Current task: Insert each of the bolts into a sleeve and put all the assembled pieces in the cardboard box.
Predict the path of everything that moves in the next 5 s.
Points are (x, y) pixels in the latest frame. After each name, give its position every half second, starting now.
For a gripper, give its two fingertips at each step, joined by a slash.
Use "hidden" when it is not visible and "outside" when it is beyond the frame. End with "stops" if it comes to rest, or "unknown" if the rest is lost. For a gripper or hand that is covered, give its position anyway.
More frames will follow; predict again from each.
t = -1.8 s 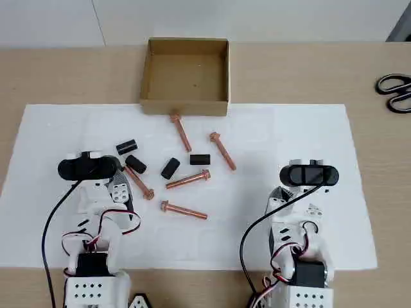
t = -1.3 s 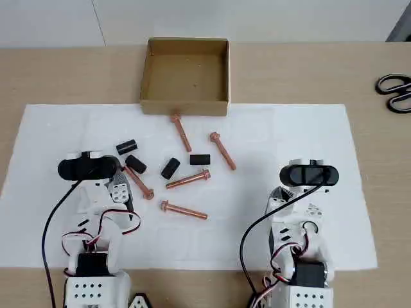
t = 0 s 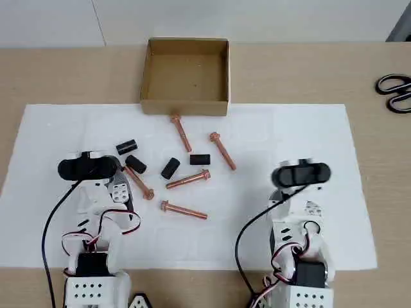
left gripper: (105, 162)/(110, 162) (89, 155)/(98, 154) (73, 149)/(86, 147) (69, 149)/(86, 148) (71, 149)/(89, 153) stops
right gripper: (284, 189)/(292, 187) (259, 172)/(269, 168) (234, 155)/(246, 149) (200, 148)/(212, 138) (192, 161)/(202, 149) (192, 163)/(201, 150) (194, 165)/(203, 152) (196, 167)/(205, 154) stops

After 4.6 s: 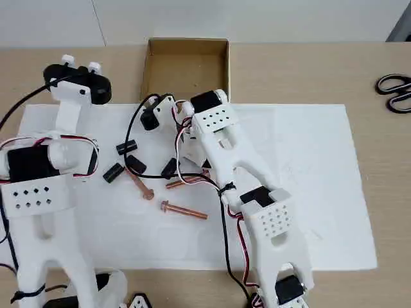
black sleeve: (201, 161) hidden hidden hidden hidden hidden hidden (255, 131) (268, 152) hidden hidden
left gripper: (71, 149)/(89, 153) (71, 149)/(89, 153) (71, 149)/(89, 153) (71, 149)/(89, 153) (71, 149)/(89, 153) (71, 149)/(89, 153) (71, 149)/(89, 153) (88, 153)/(106, 158) (123, 140)/(141, 143) (158, 120)/(176, 115) (172, 124)/(189, 118)
right gripper: (196, 167)/(205, 154) (198, 166)/(206, 156) (199, 165)/(207, 157) (199, 165)/(207, 157) (199, 165)/(207, 157) (205, 162)/(213, 154) (206, 140)/(215, 133) (241, 135)/(252, 129) (262, 155)/(275, 151) (294, 172)/(308, 170) (299, 176)/(312, 176)

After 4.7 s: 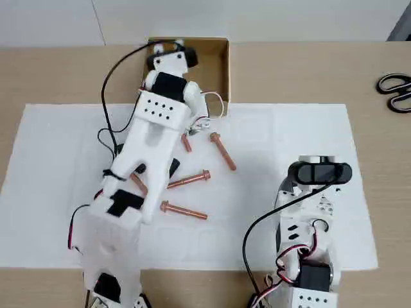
black sleeve: hidden hidden hidden hidden hidden hidden (277, 166) (271, 148) (261, 139) (231, 145) (223, 147)
copper bolt: (181, 133) (181, 133) (181, 133) (181, 133) (172, 136) (182, 115) (178, 135) (188, 131) (195, 111) (199, 111) (198, 95)
left gripper: (172, 124)/(189, 120) (171, 123)/(189, 117) (156, 123)/(174, 115) (159, 131)/(175, 123) (164, 132)/(172, 128) (177, 108)/(185, 105) (173, 124)/(182, 123) (184, 128)/(193, 127) (190, 110)/(202, 111) (192, 113)/(205, 115) (191, 98)/(207, 99)
right gripper: (299, 176)/(313, 176) (299, 176)/(312, 176) (299, 176)/(312, 176) (299, 176)/(312, 176) (299, 176)/(312, 176) (298, 175)/(311, 175) (277, 168)/(290, 166) (264, 151)/(278, 149) (254, 143)/(268, 139) (225, 150)/(238, 144) (217, 152)/(230, 146)

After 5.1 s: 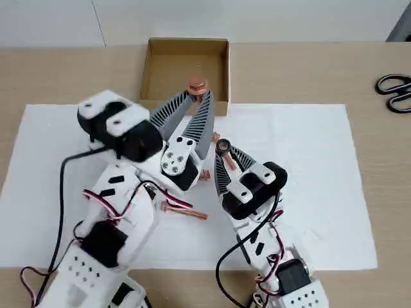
black sleeve: (223, 147) (220, 151) hidden hidden hidden (180, 173) (180, 173) (180, 173) (180, 173) hidden (180, 173)
copper bolt: (198, 91) (207, 106) (212, 117) (213, 127) (206, 168) (205, 192) (207, 192) (207, 192) (207, 192) hidden (207, 192)
left gripper: (191, 94)/(207, 95) (200, 108)/(215, 110) (205, 117)/(218, 120) (207, 124)/(219, 129) (203, 121)/(221, 130) (151, 112)/(165, 117) (118, 142)/(126, 143) (84, 169)/(93, 166) (43, 198)/(51, 192) (21, 216)/(28, 210) (21, 216)/(28, 210)
right gripper: (216, 152)/(230, 146) (213, 154)/(226, 148) (211, 156)/(224, 150) (210, 160)/(223, 154) (211, 162)/(221, 156) (213, 168)/(220, 165) (231, 177)/(238, 174) (229, 165)/(238, 162) (185, 154)/(199, 153) (143, 158)/(159, 160) (146, 160)/(163, 164)

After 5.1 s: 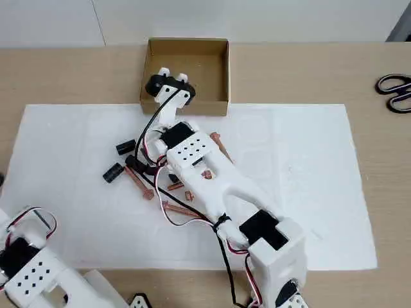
black sleeve: (152, 164) (152, 164) (152, 164) hidden hidden hidden hidden hidden hidden (250, 177) (249, 180)
left gripper: (21, 216)/(28, 210) (21, 216)/(28, 210) (21, 216)/(28, 210) (29, 214)/(36, 208) (42, 208)/(50, 202) (80, 180)/(89, 178) (99, 175)/(108, 175) (110, 174)/(119, 175) stops
right gripper: (147, 160)/(164, 165) (147, 162)/(163, 167) (142, 165)/(159, 169) (143, 165)/(157, 168) (152, 159)/(164, 161) (178, 147)/(190, 148) (224, 174)/(237, 170) (254, 185)/(267, 182) (266, 190)/(279, 190) (244, 178)/(256, 176) (243, 181)/(255, 179)

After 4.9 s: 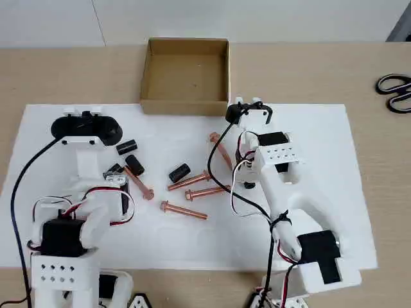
black sleeve: (249, 180) (252, 182) (252, 182) (255, 182) (251, 183) (240, 176) (240, 162) hidden hidden hidden hidden
left gripper: (110, 174)/(119, 175) (110, 174)/(119, 175) (110, 174)/(119, 175) (110, 174)/(119, 175) (110, 176)/(119, 176) (112, 172)/(121, 173) (131, 152)/(142, 151) (175, 139)/(188, 136) (192, 144)/(205, 139) (209, 148)/(222, 141) (214, 146)/(223, 142)
right gripper: (243, 181)/(254, 178) (245, 184)/(258, 180) (243, 174)/(258, 171) (247, 177)/(261, 176) (245, 181)/(257, 179) (233, 175)/(246, 172) (244, 168)/(257, 165) (282, 171)/(296, 168) (291, 171)/(305, 170) (300, 171)/(314, 172) (302, 171)/(315, 172)

